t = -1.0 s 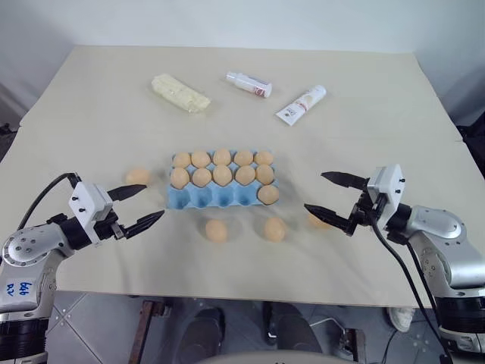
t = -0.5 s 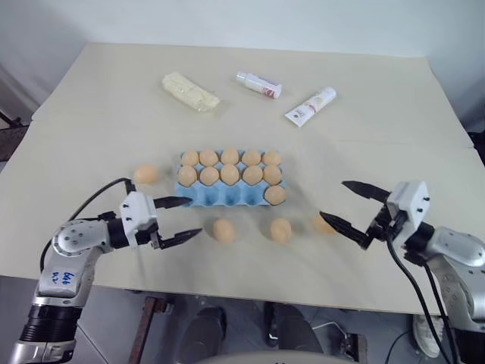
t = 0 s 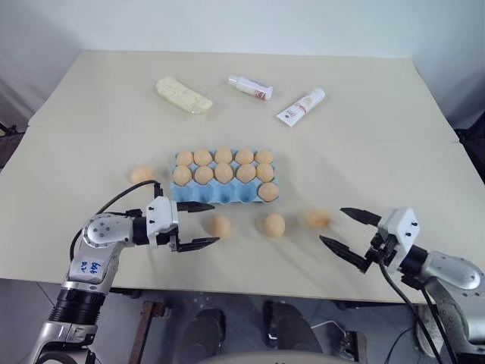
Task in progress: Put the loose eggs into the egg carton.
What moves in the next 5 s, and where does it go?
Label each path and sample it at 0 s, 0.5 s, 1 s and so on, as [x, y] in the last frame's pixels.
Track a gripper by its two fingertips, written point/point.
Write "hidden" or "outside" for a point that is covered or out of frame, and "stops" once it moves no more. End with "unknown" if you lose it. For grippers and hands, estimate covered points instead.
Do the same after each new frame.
brown egg: [318, 219] [318, 220] [273, 183] [248, 190] [248, 192] [248, 192] [246, 192] [243, 192] [244, 192] [244, 192] [250, 192]
brown egg: [274, 225] [275, 225] [277, 226] [275, 227] [276, 227] [276, 227] [272, 222] [259, 211] [240, 203] [221, 195] [227, 194]
left gripper: [215, 207]/[221, 238] [202, 213]/[211, 243] [171, 209]/[186, 235] [173, 206]/[189, 230] [189, 206]/[202, 234] [194, 210]/[206, 241] [185, 209]/[200, 241] [170, 207]/[188, 236] [165, 209]/[184, 237] [159, 212]/[180, 238] [197, 214]/[214, 242]
right gripper: [339, 209]/[319, 236] [314, 209]/[304, 225] [273, 172]/[259, 188] [277, 173]/[262, 199] [308, 185]/[291, 216] [285, 197]/[271, 229] [263, 203]/[253, 230] [263, 201]/[255, 225] [283, 202]/[273, 232] [304, 202]/[292, 239] [312, 200]/[299, 237]

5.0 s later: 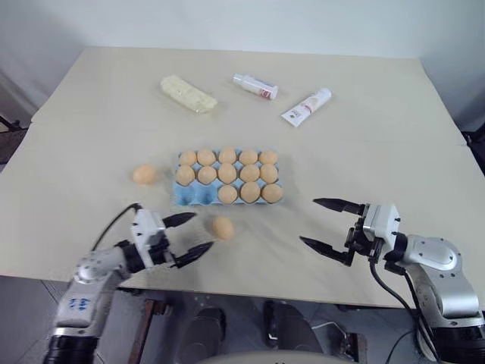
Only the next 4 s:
brown egg: [223, 227] [227, 228] [211, 191] [204, 193] [201, 193] stops
brown egg: [145, 174] [145, 174] [147, 174] [143, 176] [139, 177] [139, 176] [139, 176] [172, 192] [176, 194]
left gripper: [197, 214]/[214, 242] [227, 216]/[239, 234] [205, 182]/[222, 195] [181, 176]/[202, 200] [150, 180]/[172, 201] [143, 173]/[164, 188] [136, 167]/[155, 174] [173, 182]/[186, 195] [157, 184]/[174, 207]
right gripper: [312, 200]/[299, 237] [304, 200]/[289, 237] [299, 199]/[286, 236] [299, 197]/[284, 233] [294, 195]/[281, 232] [290, 192]/[277, 230] [286, 190]/[273, 227] stops

